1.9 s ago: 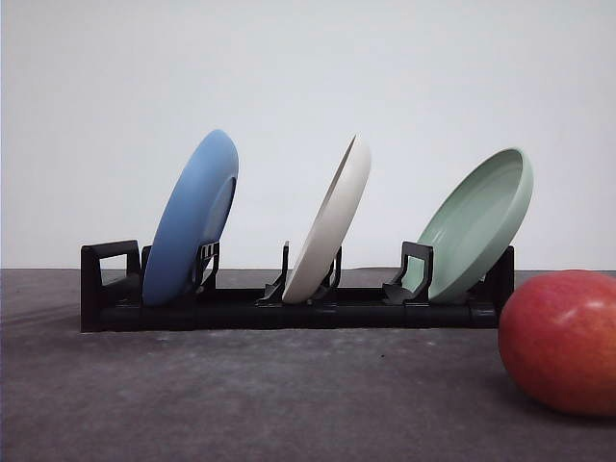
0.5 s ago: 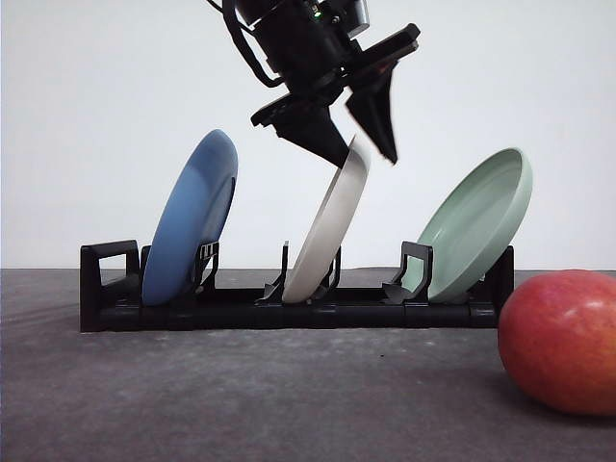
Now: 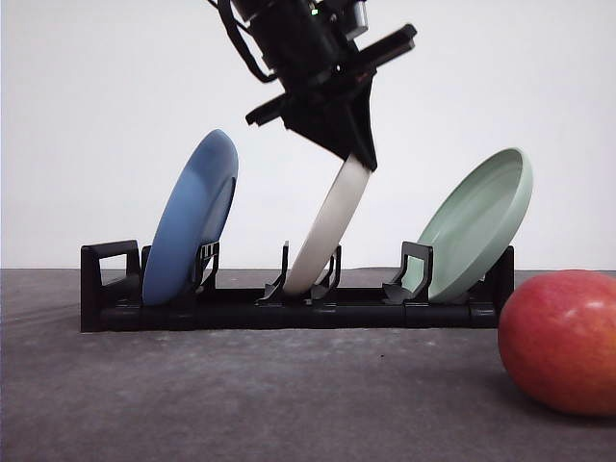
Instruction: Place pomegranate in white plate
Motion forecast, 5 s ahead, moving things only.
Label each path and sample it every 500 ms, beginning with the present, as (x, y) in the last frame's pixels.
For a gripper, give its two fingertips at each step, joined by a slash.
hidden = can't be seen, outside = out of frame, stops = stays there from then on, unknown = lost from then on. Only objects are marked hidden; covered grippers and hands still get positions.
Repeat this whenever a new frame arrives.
white plate: (331, 214) (334, 80) (274, 43) (220, 206) (210, 368) (217, 397) stops
red pomegranate: (574, 343) (574, 343) (574, 343) (574, 343) (574, 343) (574, 343) (574, 343) (574, 343) (574, 343) (564, 322) (442, 258)
robot's left gripper: (377, 165)/(377, 165) outside outside (294, 150)/(294, 150) (325, 389)/(325, 389) (288, 336)/(371, 431) (227, 16)/outside outside outside outside outside
robot's right gripper: outside outside outside outside outside outside outside (533, 173)/outside (496, 308)/(578, 320) (536, 372)/(592, 374) (406, 236)/(455, 249)

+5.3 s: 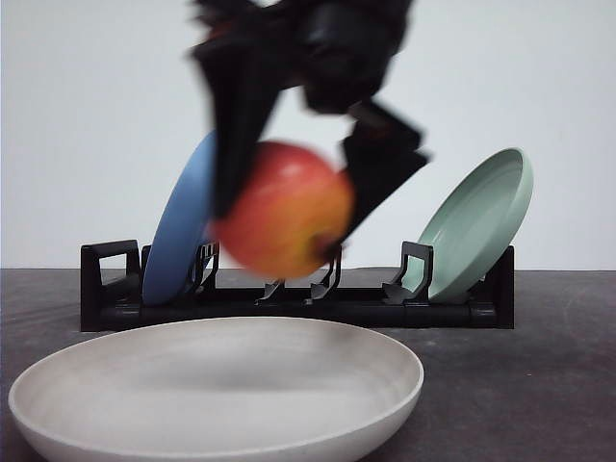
red pomegranate: (281, 210) (211, 319) (192, 335) (194, 336) (195, 337) (197, 338) (203, 340) (207, 340) stops
robot's right gripper: (239, 216)/(296, 237) (163, 371)/(235, 371) (137, 384)/(262, 381) (256, 87)/(357, 130) outside outside outside stops

